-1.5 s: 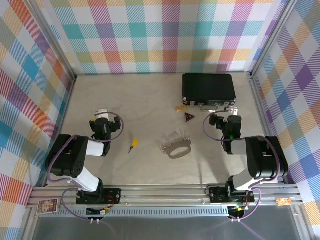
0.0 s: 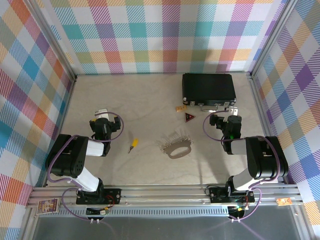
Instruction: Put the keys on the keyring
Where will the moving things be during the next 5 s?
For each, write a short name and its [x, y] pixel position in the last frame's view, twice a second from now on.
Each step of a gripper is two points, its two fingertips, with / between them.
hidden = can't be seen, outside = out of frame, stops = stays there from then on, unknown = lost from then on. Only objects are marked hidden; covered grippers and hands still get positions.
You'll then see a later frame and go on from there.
robot's left gripper: [97, 119]/[114, 116] [97, 119]/[114, 116] [97, 119]/[114, 116] [97, 119]/[114, 116] [98, 119]/[115, 116] [95, 111]/[113, 108] [124, 121]/[139, 121] [149, 149]/[160, 155] [162, 150]/[168, 154] [168, 150]/[172, 153] [164, 150]/[168, 152]
robot's right gripper: [215, 114]/[232, 115] [215, 114]/[232, 115] [215, 114]/[232, 115] [215, 114]/[232, 115] [215, 114]/[232, 116] [220, 103]/[238, 106] [200, 122]/[217, 125] [190, 146]/[205, 148] [192, 147]/[208, 150] [195, 147]/[211, 150] [196, 146]/[213, 149]

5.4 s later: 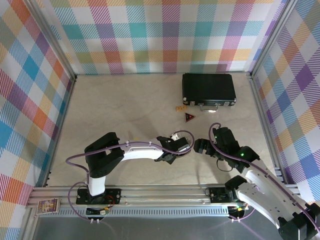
metal key organizer with rings: [177, 147] [177, 147] [177, 147] [168, 156] [169, 156] [178, 148] [179, 148] [179, 149] [178, 149] [178, 149] [179, 154]
robot's left gripper: [164, 150]/[167, 152] [165, 150]/[166, 151] [166, 149]/[167, 149] [169, 144]/[169, 144] [169, 140]/[169, 140] [175, 137]/[175, 137] [177, 138]/[177, 138] [178, 139]/[179, 140] stops
robot's right gripper: [197, 145]/[213, 148] [198, 144]/[214, 148] [199, 144]/[216, 147] [189, 141]/[202, 138] [187, 149]/[189, 136] [184, 148]/[183, 139] [184, 144]/[183, 139] [185, 142]/[184, 139] [182, 143]/[181, 140] [185, 146]/[184, 138] [183, 143]/[182, 138]

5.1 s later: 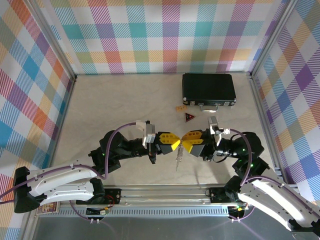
metal key organizer with rings: [179, 155] [181, 157] [182, 152] [184, 156] [183, 160] [177, 162] stops
robot's left gripper: [180, 140]/[180, 140] [180, 140]/[180, 140] [168, 137]/[170, 144] [168, 142]/[169, 151] [174, 141]/[175, 148] [175, 141]/[177, 148] [168, 142]/[169, 149] [168, 148]/[169, 153] [172, 149]/[172, 153] stops
robot's right gripper: [182, 142]/[182, 139] [182, 141]/[182, 141] [184, 138]/[184, 138] [183, 141]/[183, 141] [181, 147]/[181, 147] [180, 151]/[180, 151] [180, 148]/[180, 148] [177, 149]/[177, 149] [175, 151]/[175, 151] [175, 151]/[175, 151] [178, 154]/[179, 144]

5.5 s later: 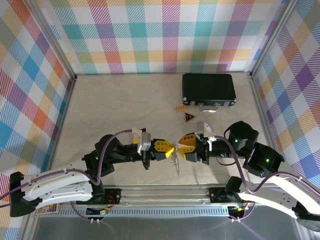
metal key organizer with rings: [175, 159] [174, 158] [176, 160] [172, 158] [170, 156] [168, 158] [169, 158] [163, 156] [155, 155] [147, 153] [135, 154]
robot's left gripper: [174, 148]/[174, 148] [174, 148]/[174, 148] [173, 148]/[173, 148] [168, 141]/[170, 147] [166, 145]/[167, 150] [168, 145]/[169, 149] [169, 148]/[169, 149] [166, 147]/[166, 147] [158, 147]/[158, 148] [144, 144]/[144, 144] [131, 142]/[131, 142]
robot's right gripper: [177, 150]/[178, 143] [175, 149]/[176, 144] [174, 148]/[174, 148] [173, 145]/[173, 145] [173, 147]/[173, 147] [171, 150]/[171, 150] [172, 150]/[172, 150] [176, 156]/[181, 132] [173, 130]/[186, 118] [157, 130]/[170, 125] [146, 135]/[154, 133]

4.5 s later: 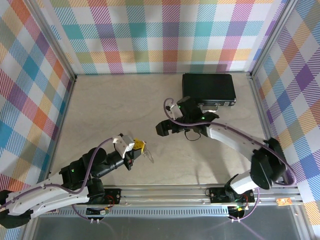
metal key organizer with rings: [147, 153] [135, 154] [135, 154] [134, 154] [134, 155] [135, 154] [135, 153] [134, 154] [135, 153] stops
key with yellow tag: [134, 145] [134, 145] [134, 145] [134, 145] [134, 145] [133, 145] [136, 145] [151, 149] [166, 155] [174, 157] [177, 158]
robot's left gripper: [144, 143]/[144, 144] [131, 142]/[131, 142] stops
robot's right gripper: [157, 130]/[170, 125] [146, 135]/[154, 133] [138, 137]/[144, 136] [134, 139]/[140, 138] [133, 141]/[137, 140] [134, 142]/[135, 142] [137, 141]/[137, 141] [153, 145]/[153, 145] [170, 152]/[170, 152] [177, 153]/[177, 153] [178, 153]/[181, 153]

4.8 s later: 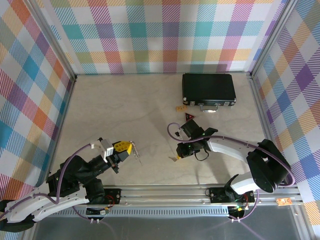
robot's right gripper: [179, 154]/[179, 154] [179, 153]/[185, 151] [178, 156]/[185, 153] [175, 160]/[181, 158] [174, 160]/[180, 158] [172, 161]/[177, 159] [171, 163]/[176, 161] [172, 163]/[179, 159] [171, 160]/[178, 155] [170, 161]/[177, 156] [169, 164]/[176, 159]

